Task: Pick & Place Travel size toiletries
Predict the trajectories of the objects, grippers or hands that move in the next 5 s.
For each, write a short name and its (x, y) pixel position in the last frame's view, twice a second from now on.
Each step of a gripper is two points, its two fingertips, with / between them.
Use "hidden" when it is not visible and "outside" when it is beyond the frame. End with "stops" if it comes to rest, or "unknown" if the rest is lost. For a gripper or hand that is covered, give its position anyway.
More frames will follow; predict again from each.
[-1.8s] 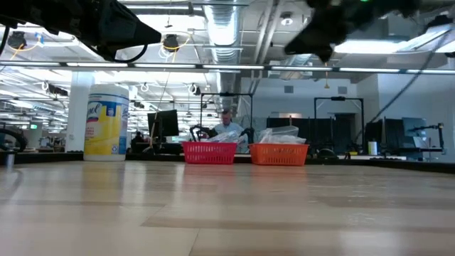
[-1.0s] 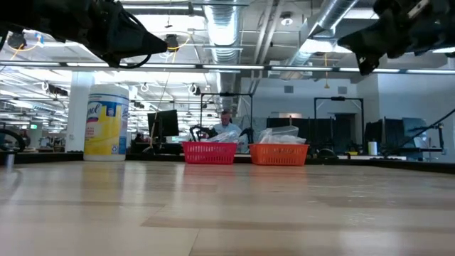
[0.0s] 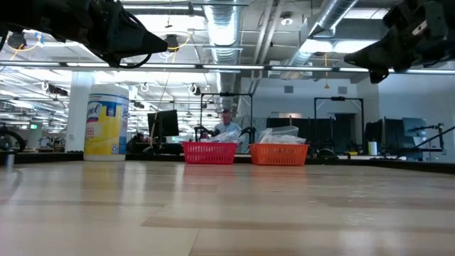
robot's left gripper: (167, 45)/(167, 45) (167, 45)/(167, 45) (163, 43)/(163, 43) (125, 26)/(125, 26) (100, 28)/(100, 28) (89, 31)/(89, 31) (104, 40)/(104, 40) (113, 63)/(112, 63) (113, 90)/(113, 90) (114, 97)/(113, 97) (114, 95)/(114, 95)
robot's right gripper: (344, 58)/(344, 58) (344, 82)/(344, 82) (347, 93)/(347, 93) stops

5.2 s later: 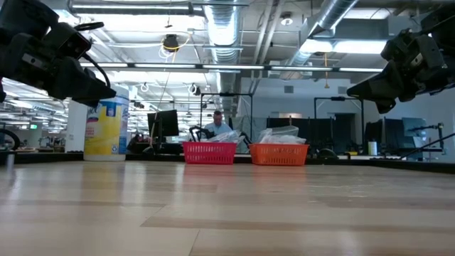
robot's left gripper: (114, 94)/(114, 94) (115, 92)/(115, 92) (116, 91)/(115, 91) (116, 90)/(116, 90) (116, 88)/(116, 88) (117, 87)/(117, 87) (117, 85)/(117, 85) (118, 84)/(118, 83) stops

